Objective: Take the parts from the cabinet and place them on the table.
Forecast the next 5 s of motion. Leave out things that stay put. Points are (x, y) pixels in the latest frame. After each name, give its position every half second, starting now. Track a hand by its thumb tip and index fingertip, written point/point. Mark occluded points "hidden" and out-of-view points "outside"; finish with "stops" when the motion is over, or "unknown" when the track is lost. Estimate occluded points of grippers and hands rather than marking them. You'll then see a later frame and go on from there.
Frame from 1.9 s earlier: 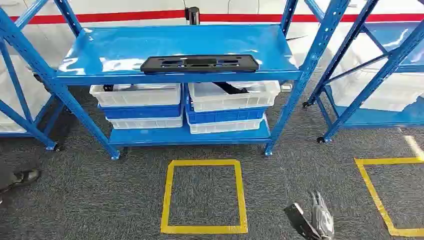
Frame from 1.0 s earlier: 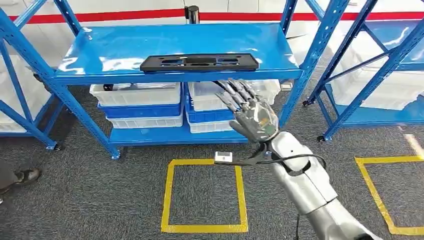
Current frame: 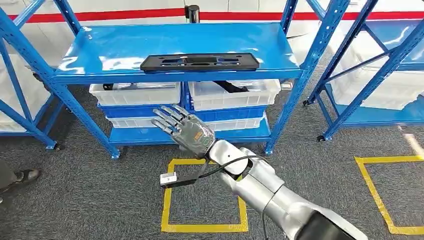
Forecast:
black license plate holder: (199, 62) (199, 62) (199, 62) (199, 62) (203, 63) (200, 71) (196, 80) (193, 90) (192, 99) (191, 104) (196, 106)
right robot hand: (174, 143)/(152, 121) (187, 147)/(171, 125) (200, 133)/(186, 101) (205, 126)/(193, 93) (213, 128)/(200, 96) (219, 131)/(207, 99) (224, 133)/(212, 101) (226, 130)/(215, 100) (226, 125)/(218, 99) (225, 124)/(215, 98) (225, 123)/(214, 97)

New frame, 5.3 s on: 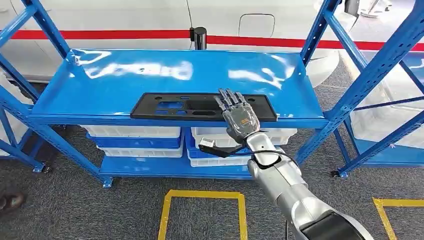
black license plate holder: (203, 107) (203, 107) (203, 109) (203, 111) (198, 107) (205, 103) (217, 100) (227, 97) (235, 99) (238, 99) (241, 98)
right robot hand: (226, 123)/(215, 97) (226, 120)/(220, 104) (225, 120)/(223, 108) (223, 120)/(225, 111) (226, 113)/(230, 103) (235, 106)/(240, 97) (245, 101)/(251, 93) (254, 96)/(261, 89) (262, 98)/(268, 91) (266, 99)/(272, 92) (269, 99)/(276, 93)

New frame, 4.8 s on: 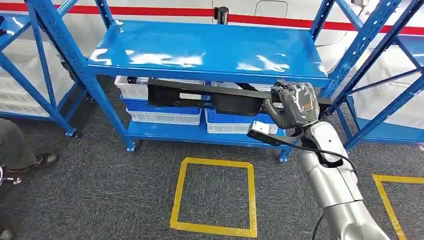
black license plate holder: (240, 99) (244, 96) (247, 93) (249, 94) (250, 95) (257, 97) (251, 101) (251, 98) (251, 97) (256, 97) (259, 89)
right robot hand: (267, 100)/(274, 93) (272, 98)/(279, 92) (276, 97)/(284, 91) (279, 99)/(287, 93) (282, 99)/(289, 94) (287, 100)/(294, 94) (280, 104)/(288, 98) (281, 100)/(288, 93) (280, 100)/(288, 92) (284, 99)/(291, 92) (287, 92)/(296, 84)

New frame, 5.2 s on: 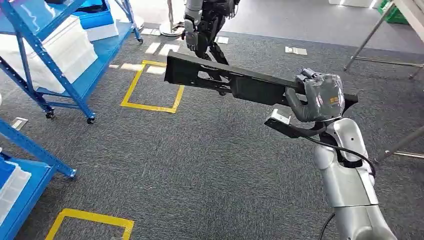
black license plate holder: (260, 86) (274, 90) (292, 104) (310, 113) (312, 115) (301, 115) (288, 111) (279, 110) stops
right robot hand: (289, 89)/(298, 82) (299, 95)/(308, 87) (314, 109)/(325, 102) (331, 119)/(343, 112) (334, 120)/(345, 113) (324, 120)/(334, 112) (311, 114)/(321, 106) (303, 111)/(313, 104) (303, 111)/(313, 104) (302, 112)/(312, 104) (299, 113)/(309, 106)

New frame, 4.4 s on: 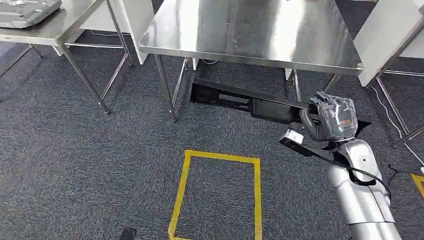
black license plate holder: (280, 110) (277, 111) (274, 113) (272, 113) (270, 113) (268, 113) (264, 110) (259, 106) (248, 70) (247, 75) (248, 91)
right robot hand: (303, 111)/(313, 103) (300, 113)/(309, 105) (297, 114)/(306, 107) (294, 115)/(303, 108) (292, 115)/(300, 108) (289, 114)/(297, 107) (284, 110)/(292, 103) (277, 105)/(284, 97) (263, 64)/(271, 58) (259, 64)/(267, 47) (258, 76)/(265, 46)

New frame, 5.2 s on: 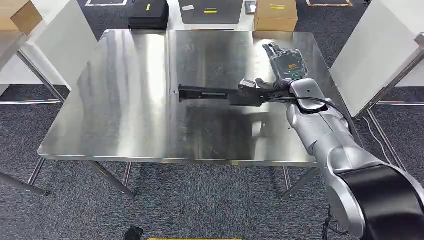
black license plate holder: (249, 97) (248, 107) (248, 116) (249, 118) (250, 120) (249, 121) (241, 117) (235, 106) (236, 93) (238, 80) (241, 70)
right robot hand: (258, 81)/(264, 45) (285, 63)/(290, 28) (311, 45)/(315, 12) outside outside outside outside outside outside outside outside

